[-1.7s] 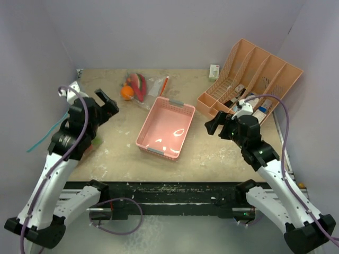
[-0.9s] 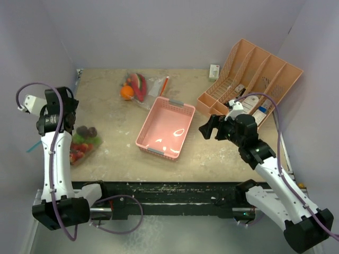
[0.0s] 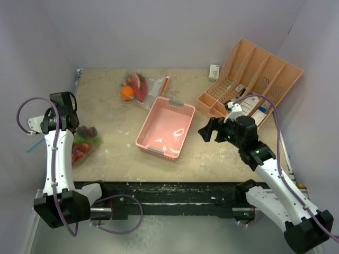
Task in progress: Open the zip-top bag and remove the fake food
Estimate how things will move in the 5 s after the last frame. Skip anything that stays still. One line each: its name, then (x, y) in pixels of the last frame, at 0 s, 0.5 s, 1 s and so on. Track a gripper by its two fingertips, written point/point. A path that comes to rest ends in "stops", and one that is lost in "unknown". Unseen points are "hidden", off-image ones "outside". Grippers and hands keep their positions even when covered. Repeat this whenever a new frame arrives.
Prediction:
blue-zip clear bag of fake food: (71, 138) (71, 138) (71, 138) (71, 138) (71, 138) (71, 137) (76, 127) (89, 115) (99, 118) (94, 121) (90, 125)
robot's left gripper: (71, 119)/(71, 118) (82, 110)/(82, 110) (62, 103)/(74, 85) (65, 129)/(68, 109) (67, 125)/(62, 105) (71, 122)/(69, 116) (72, 110)/(72, 110) (99, 94)/(99, 94) (100, 103)/(100, 103) (100, 113)/(100, 113) (91, 106)/(91, 106)
robot's right gripper: (199, 130)/(215, 128) (200, 134)/(215, 131) (199, 133)/(214, 131) (197, 131)/(212, 129) (196, 129)/(210, 127) (195, 130)/(210, 128) (196, 130)/(210, 129) (187, 129)/(199, 123) (155, 123)/(165, 114) (186, 123)/(194, 124) (185, 127)/(186, 127)

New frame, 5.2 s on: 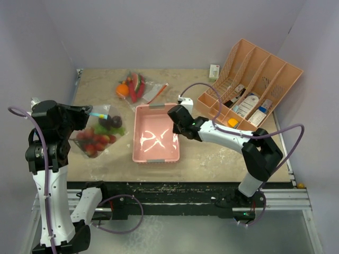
blue-zip clear bag of fake food: (92, 128) (86, 121) (90, 128) (87, 129) (86, 130) (84, 131) (95, 130) (108, 128) (121, 126) (134, 123) (147, 121)
pink plastic basket: (156, 133) (136, 145) (108, 135) (104, 135) (102, 135) (99, 134) (98, 134) (96, 133) (95, 133) (93, 132) (92, 132)
robot's left gripper: (90, 106)/(90, 106) (88, 104)/(88, 104) (87, 105)/(87, 105) (83, 107)/(83, 107) (82, 107)/(82, 106) (83, 106)/(83, 105) (83, 107)/(83, 105) (86, 108)/(86, 105) (101, 103)/(101, 103) (149, 103)/(149, 103) (165, 106)/(165, 106)
robot's right gripper: (177, 127)/(177, 127) (155, 134)/(155, 134) (129, 125)/(129, 125) (114, 123)/(127, 124) (127, 120)/(137, 120) (133, 138)/(135, 138) (116, 136)/(119, 136) (116, 135)/(121, 133) (170, 117)/(175, 118) (175, 119)/(180, 120) (190, 125)/(195, 125)

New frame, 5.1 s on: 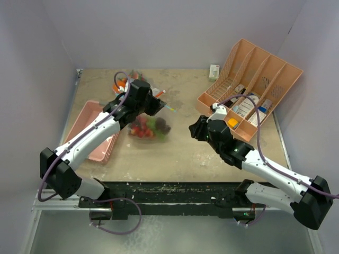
blue-zip clear bag of fake food: (148, 121) (152, 113) (122, 125) (137, 122) (148, 122) (148, 122) (148, 122) (154, 125) (161, 129) (166, 134) (167, 135)
pink plastic basket: (92, 132) (88, 132) (83, 132) stops
robot's left gripper: (165, 103)/(165, 103) (160, 98)/(160, 98) (129, 105)/(129, 105) (153, 107)/(153, 107) (164, 106)/(164, 106) (163, 109)/(165, 106) (158, 113)/(162, 109) (145, 98)/(160, 94) (159, 99)/(170, 115) (175, 107)/(176, 120) (177, 121)/(177, 121)
robot's right gripper: (190, 126)/(196, 127) (191, 134)/(197, 134) (188, 136)/(194, 136) (190, 133)/(196, 133) (178, 127)/(192, 120) (163, 123)/(173, 114) (163, 110)/(163, 110) (167, 113)/(167, 113) (174, 118)/(174, 118) (176, 123)/(176, 123) (176, 125)/(179, 121)

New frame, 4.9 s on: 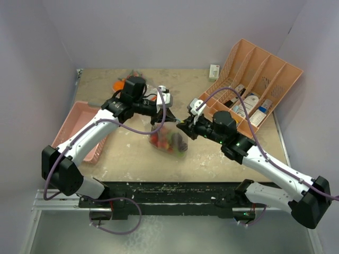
robot's left gripper: (177, 120)/(177, 120) (177, 121)/(177, 121) (177, 116)/(177, 123) (182, 118)/(181, 124) (184, 118)/(182, 124) (184, 120)/(183, 123) (183, 122)/(182, 126) (183, 125)/(183, 125) (178, 125)/(178, 125) (169, 122)/(169, 122) (157, 117)/(157, 117)
robot's right gripper: (176, 125)/(177, 124) (180, 127)/(181, 125) (178, 126)/(178, 126) (178, 127)/(178, 127) (177, 128)/(177, 128) (177, 128)/(177, 128) (177, 129)/(177, 129) (178, 128)/(178, 128) (180, 127)/(180, 127) (187, 122)/(187, 122) (198, 114)/(198, 114)

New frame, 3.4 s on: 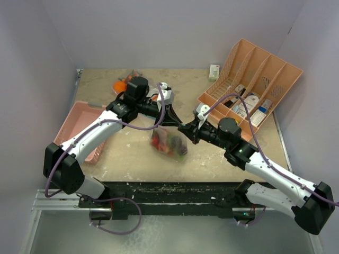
blue-zip clear bag of fake food: (167, 137) (168, 135) (168, 133) (169, 131) (169, 129) (170, 127) (171, 125) (171, 123) (171, 123) (171, 123) (170, 128)
robot's left gripper: (183, 125)/(183, 125) (179, 125)/(179, 125) (170, 122)/(170, 122) (159, 117)/(159, 117) (138, 119)/(138, 119) (144, 122)/(144, 122) (164, 129)/(164, 129) (167, 126)/(167, 126) (167, 127)/(167, 127) (166, 128)/(166, 128) (166, 142)/(166, 142)
robot's right gripper: (177, 128)/(177, 128) (180, 127)/(180, 127) (186, 123)/(186, 123) (196, 115)/(196, 115) (210, 104)/(210, 104) (191, 103)/(203, 100) (174, 101)/(189, 102) (174, 112)/(183, 113) (173, 110)/(183, 110) (171, 113)/(180, 114) (171, 100)/(173, 100)

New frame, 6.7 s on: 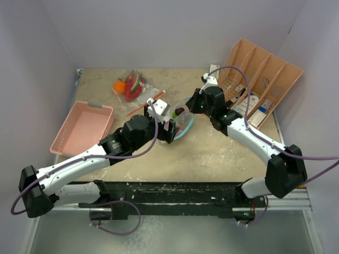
blue-zip clear bag of fake food: (176, 122) (174, 125) (172, 125) (168, 129) (164, 132) (159, 135) (160, 135) (160, 135) stops
robot's left gripper: (164, 117)/(179, 127) (167, 112)/(181, 121) (166, 110)/(166, 110) (161, 111)/(161, 111) (136, 102)/(136, 102) (163, 120)/(163, 120) (166, 119)/(166, 119) (165, 122)/(165, 122) (163, 120)/(164, 121) (142, 120)/(155, 121) (147, 138)/(147, 138)
robot's right gripper: (186, 103)/(186, 103) (186, 104)/(186, 104) (186, 108)/(188, 108) (169, 122)/(169, 122) (146, 115)/(146, 115) (177, 140)/(177, 140) (182, 127)/(186, 127) (178, 122)/(178, 122) (167, 128)/(168, 128) (161, 129)/(165, 128) (160, 133)/(169, 130)

